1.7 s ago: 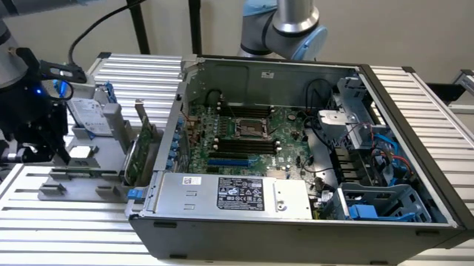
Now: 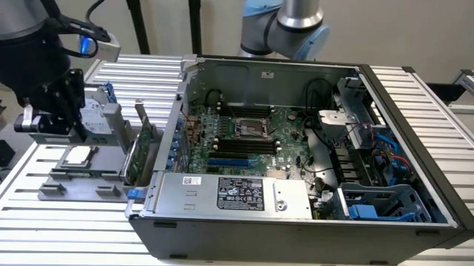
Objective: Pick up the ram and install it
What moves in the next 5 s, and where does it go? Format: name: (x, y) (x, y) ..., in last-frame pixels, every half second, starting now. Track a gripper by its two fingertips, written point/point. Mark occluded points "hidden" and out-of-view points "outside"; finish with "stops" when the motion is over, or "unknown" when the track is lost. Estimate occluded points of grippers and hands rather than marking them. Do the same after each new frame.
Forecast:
green RAM stick: (76, 139) (86, 133) (98, 130) (111, 128) (125, 127) (141, 126) (156, 126) (172, 126) (187, 126) (202, 127) (217, 127)
gripper: (79, 139)/(79, 139) (89, 132)/(89, 132) (102, 128)/(102, 128) (116, 126)/(116, 126) (131, 125)/(131, 125) (146, 124)/(146, 124) (161, 124)/(161, 124) (176, 124)/(176, 124) (191, 125)/(191, 125) (206, 125)/(206, 125) (221, 126)/(221, 126)

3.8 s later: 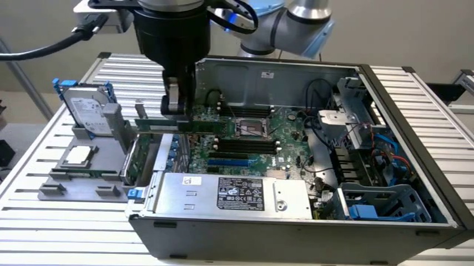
green RAM stick: (181, 126) (196, 127) (211, 127) (226, 127) (238, 125) (244, 119) (247, 114) (249, 109) (251, 106) stops
gripper: (185, 125)/(185, 125) (200, 125)/(200, 125) (215, 125)/(215, 125) (230, 126)/(230, 126) (243, 124)/(243, 124) (249, 120)/(249, 120) (252, 115)/(252, 115) (253, 110)/(253, 110) (255, 107)/(255, 107) stops

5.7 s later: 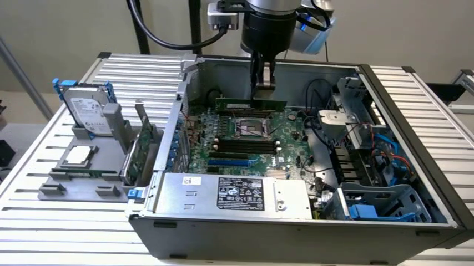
green RAM stick: (251, 105) (251, 106) (250, 108) (250, 109) (250, 111) (250, 113) (250, 115) (249, 118) (249, 121) (249, 125) (248, 129)
gripper: (255, 106)/(255, 106) (255, 107)/(255, 107) (254, 110)/(254, 110) (254, 112)/(254, 112) (253, 112)/(253, 112) (253, 114)/(253, 114) (253, 118)/(253, 118) (253, 121)/(253, 121) (252, 124)/(252, 124) (252, 127)/(252, 127) (251, 130)/(251, 130)

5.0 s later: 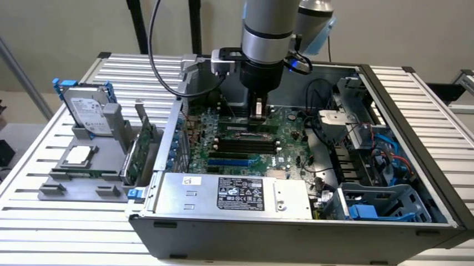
green RAM stick: (248, 129) (248, 131) (247, 134) (247, 136) (247, 138) (247, 139) (247, 140) stops
gripper: (251, 130)/(251, 130) (251, 133)/(251, 133) (251, 136)/(251, 136) (251, 139)/(251, 139) (251, 140)/(251, 140) (251, 141)/(251, 141) (251, 143)/(251, 143) stops

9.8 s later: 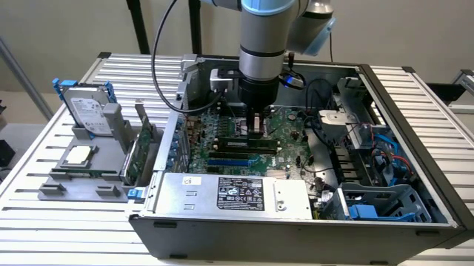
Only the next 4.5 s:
gripper: (251, 146)/(251, 146) (251, 146)/(251, 146) (251, 147)/(251, 147) (251, 147)/(251, 147) (251, 147)/(251, 147) (251, 147)/(251, 147) (251, 147)/(251, 147) (251, 147)/(251, 147) (250, 131)/(252, 156) (251, 128)/(252, 154)

